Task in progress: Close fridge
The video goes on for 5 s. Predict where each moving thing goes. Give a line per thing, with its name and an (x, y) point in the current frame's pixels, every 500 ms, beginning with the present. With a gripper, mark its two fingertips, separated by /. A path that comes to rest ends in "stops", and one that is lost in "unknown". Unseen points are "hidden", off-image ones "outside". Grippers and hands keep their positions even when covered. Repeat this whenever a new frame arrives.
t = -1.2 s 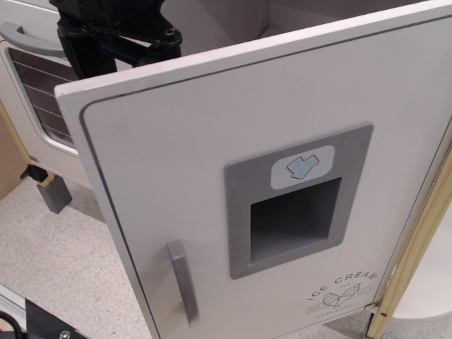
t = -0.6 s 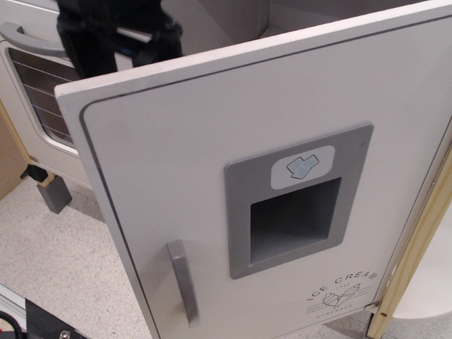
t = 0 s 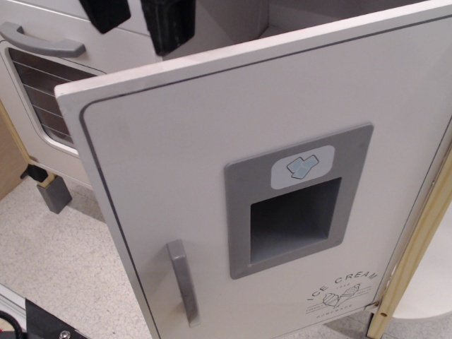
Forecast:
white toy fridge door: (260, 174) (260, 173) (259, 172) (260, 166) (261, 156) (261, 156) (261, 156) (266, 149) (275, 138) (285, 129) (294, 124)
black robot gripper: (113, 28)/(167, 53) (109, 25)/(159, 56) (108, 44)/(159, 84) (113, 32)/(162, 64) (120, 0)/(169, 13) (53, 32)/(102, 70) (71, 115)/(118, 164) (104, 137)/(152, 180) (132, 118)/(183, 148) (151, 95)/(204, 113) (164, 72)/(220, 81)

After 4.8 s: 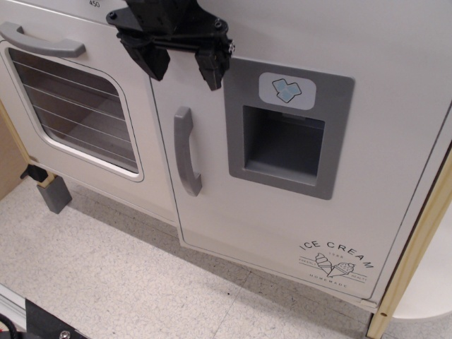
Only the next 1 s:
white toy fridge door: (292, 125) (296, 121) (300, 119)
black robot gripper: (160, 78)/(215, 90) (170, 62)/(227, 69) (174, 52)/(232, 57)

